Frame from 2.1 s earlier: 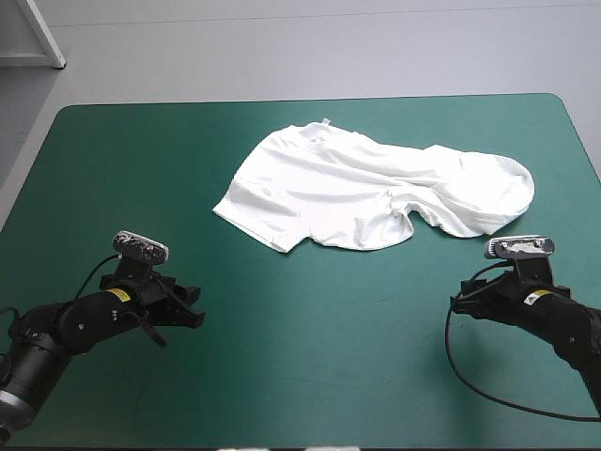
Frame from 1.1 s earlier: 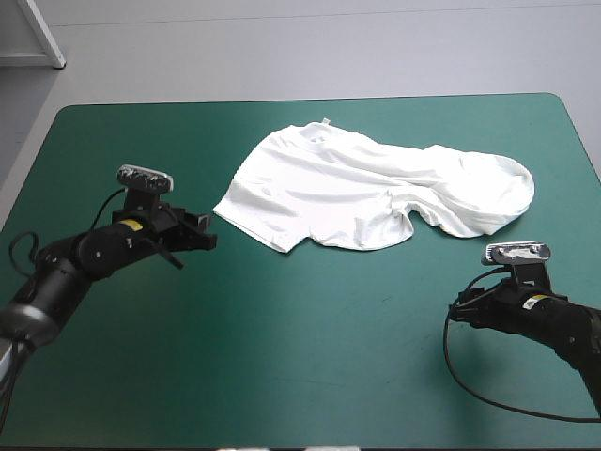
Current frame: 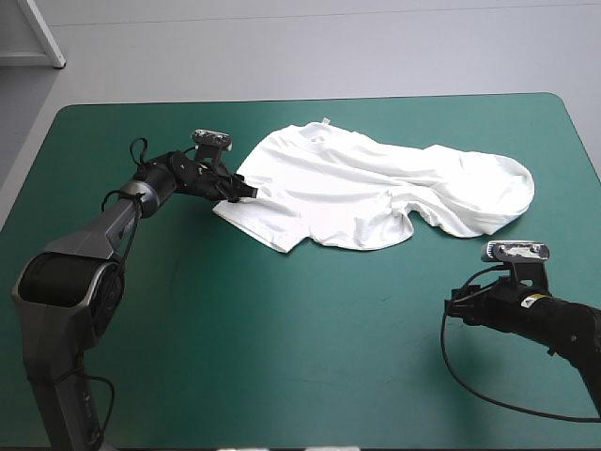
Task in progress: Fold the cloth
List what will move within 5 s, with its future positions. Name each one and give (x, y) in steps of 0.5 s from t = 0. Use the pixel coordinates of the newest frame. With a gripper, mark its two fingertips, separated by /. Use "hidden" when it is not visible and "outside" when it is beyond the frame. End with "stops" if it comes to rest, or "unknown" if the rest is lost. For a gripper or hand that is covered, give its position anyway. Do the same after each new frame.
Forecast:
white T-shirt: (365, 188) (365, 188) (365, 188) (365, 188) (365, 188) (377, 180) (370, 184) (350, 197) (343, 209) (363, 215) (358, 222)
left gripper: (239, 183)/(240, 198) (238, 188)/(239, 197) (238, 193)/(239, 196) (238, 193)/(239, 196) (238, 193)/(239, 196) (229, 156)/(231, 161) (164, 117)/(166, 123) (71, 85)/(73, 93) (48, 71)/(51, 79) (167, 93)/(170, 101) (188, 95)/(192, 108)
right gripper: (454, 292)/(448, 313) (485, 242)/(475, 263) (513, 194)/(500, 216) (503, 195)/(496, 210) (493, 197)/(492, 205) (516, 153)/(515, 159) outside outside outside (510, 14)/(508, 22) (482, 33)/(478, 50)

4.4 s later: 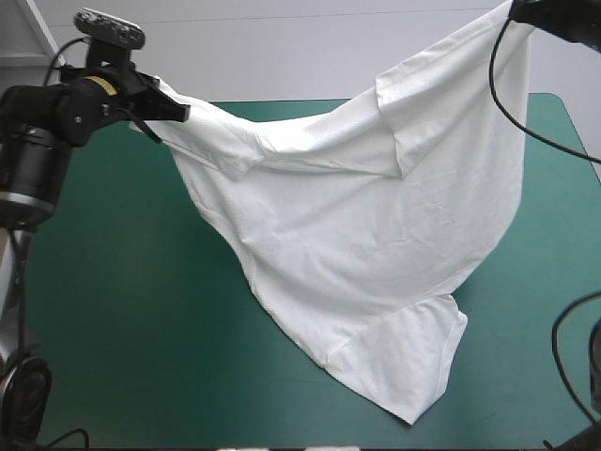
white T-shirt: (364, 213) (359, 220) (354, 226) (351, 230) (351, 230) (351, 230) (351, 230) (351, 230) (351, 230) (351, 230) (348, 210)
left gripper: (161, 93)/(164, 100) (182, 95)/(186, 106) (203, 97)/(208, 113) (200, 94)/(209, 117) (169, 120)/(177, 144) (162, 146)/(173, 159) (218, 178)/(221, 193) (226, 185)/(227, 193) (226, 188)/(227, 193) (226, 188)/(227, 193) (224, 163)/(225, 169)
right gripper: (518, 8)/(516, 15) (489, 28)/(486, 42) (460, 48)/(456, 69) (438, 60)/(433, 88) (414, 145)/(414, 174) (413, 244)/(419, 277) (390, 284)/(400, 318) (383, 299)/(396, 333) (335, 329)/(354, 356) (330, 337)/(339, 347) (334, 296)/(340, 301)

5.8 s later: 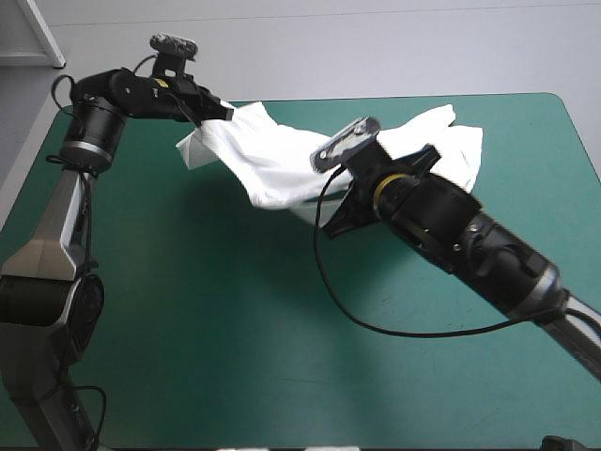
white T-shirt: (340, 162) (311, 144) (279, 134) (249, 159) (270, 181) (276, 183) (276, 215) stops
left gripper: (218, 104)/(220, 111) outside outside outside (141, 12)/(145, 18) (175, 43)/(179, 54) (191, 86)/(197, 108) (175, 162)/(175, 187) (159, 238)/(152, 267) (165, 273)/(159, 299) (171, 289)/(168, 303)
right gripper: (348, 191)/(352, 195) (424, 94)/(427, 100) (485, 16)/(486, 23) outside (373, 11)/(375, 17) (373, 30)/(374, 41) (368, 83)/(370, 108) (391, 151)/(395, 176) (414, 218)/(420, 244) (419, 232)/(426, 261) (414, 231)/(420, 258)

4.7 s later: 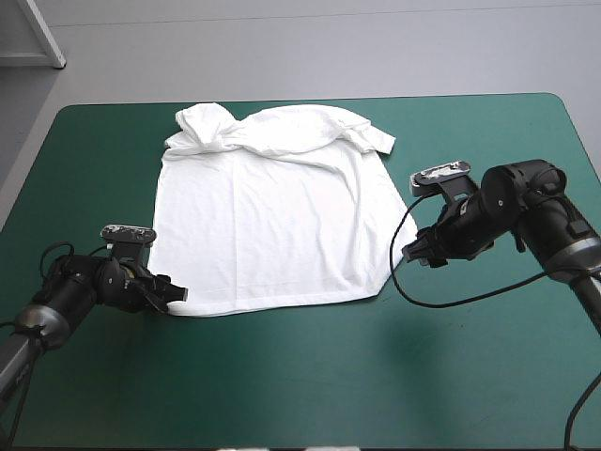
white T-shirt: (276, 215) (276, 215) (276, 215) (275, 213) (271, 204) (273, 153) (276, 118) (260, 180) (289, 85) (302, 121) (294, 174)
left gripper: (167, 283)/(161, 308) (172, 292)/(170, 301) (173, 294)/(172, 299) (170, 287)/(169, 292) (169, 269)/(168, 274) (138, 148)/(139, 154) (23, 11)/(24, 18) outside outside (175, 90)/(176, 96) (169, 210)/(167, 215)
right gripper: (420, 235)/(427, 264) (411, 229)/(418, 256) (390, 237)/(396, 261) (384, 250)/(388, 261) (370, 240)/(372, 245) (392, 131)/(392, 137) (467, 9)/(468, 16) outside outside (401, 88)/(402, 93) (408, 214)/(409, 219)

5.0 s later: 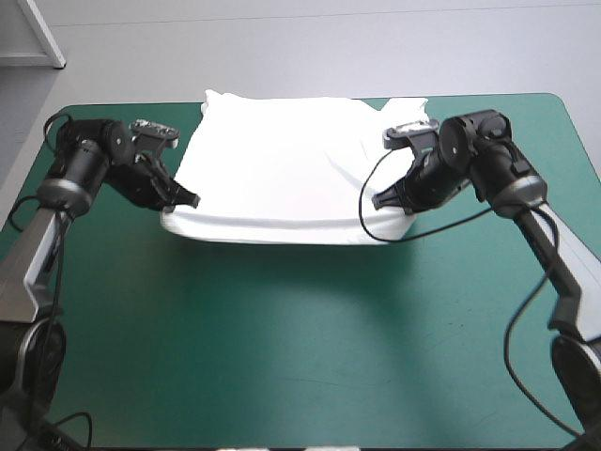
white T-shirt: (294, 170) (293, 249) (292, 279) (293, 291) (293, 291) (293, 291) (293, 291) (293, 291) (293, 291) (293, 291) (292, 234)
left gripper: (170, 204)/(168, 209) (144, 322)/(142, 327) (138, 352)/(136, 361) (156, 300)/(152, 329) (150, 204)/(154, 230) (172, 189)/(175, 210) (182, 203)/(182, 216) (191, 216)/(190, 223) (193, 219)/(191, 224) (193, 219)/(191, 224) (156, 159)/(155, 165)
right gripper: (407, 208)/(408, 212) (424, 327)/(426, 331) (423, 359)/(426, 368) (403, 305)/(413, 336) (418, 229)/(426, 264) (427, 224)/(436, 261) (425, 216)/(433, 249) (424, 207)/(430, 237) (407, 212)/(412, 236) (407, 223)/(410, 229) (423, 159)/(424, 164)

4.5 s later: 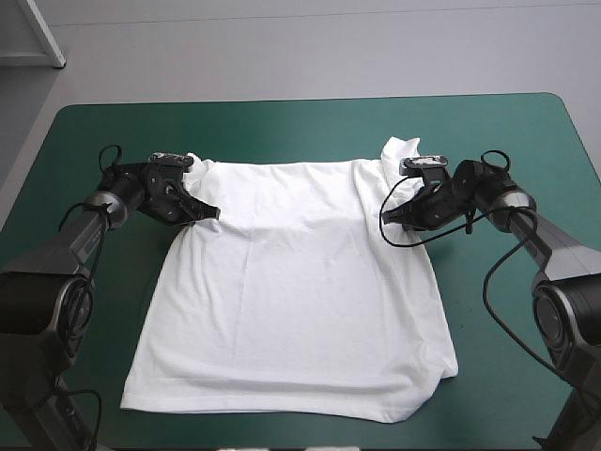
white T-shirt: (293, 291) (292, 229) (290, 166) (290, 121) (293, 103) (297, 140) (295, 186) (292, 247) (289, 260) stops
left gripper: (193, 219)/(191, 224) (152, 153)/(152, 159) (112, 88)/(113, 94) (101, 47)/(103, 53) (136, 41)/(138, 47) (156, 95)/(155, 100) (162, 181)/(160, 186) (147, 294)/(145, 299) (165, 294)/(152, 317) (130, 199)/(129, 226) (140, 229)/(136, 254)
right gripper: (408, 224)/(409, 228) (425, 152)/(425, 158) (442, 81)/(441, 87) (446, 32)/(445, 38) (430, 14)/(429, 21) (433, 104)/(434, 109) (425, 220)/(427, 225) (415, 301)/(417, 306) (392, 276)/(403, 301) (424, 222)/(435, 254) (424, 243)/(437, 275)

